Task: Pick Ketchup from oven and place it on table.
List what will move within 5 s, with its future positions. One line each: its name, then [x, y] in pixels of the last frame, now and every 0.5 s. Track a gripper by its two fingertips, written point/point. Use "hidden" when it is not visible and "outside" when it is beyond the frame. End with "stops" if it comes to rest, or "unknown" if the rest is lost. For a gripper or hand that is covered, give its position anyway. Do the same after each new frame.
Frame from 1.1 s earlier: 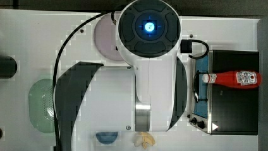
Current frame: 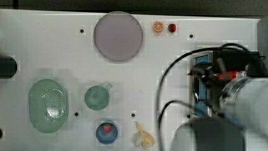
red ketchup bottle: [234, 79] [234, 79] [233, 81] [230, 84] [227, 81] [231, 82] [227, 71] [169, 60] hidden [127, 98] [134, 105]
gripper: [211, 103]/[198, 75] [234, 103]/[227, 79] [253, 96]/[250, 73] [246, 95]/[247, 74] [240, 90]/[241, 74] [246, 91]/[247, 75] [248, 80]/[246, 61] [198, 53]/[188, 31] [141, 64]/[128, 51] [143, 84]/[134, 74] [149, 100]/[139, 89]

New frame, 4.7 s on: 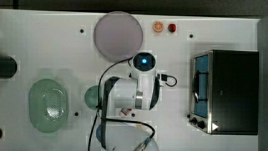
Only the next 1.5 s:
gripper: [147, 94]/[138, 84] [149, 99]/[138, 86] [148, 85]/[135, 70] [175, 55]/[153, 30]

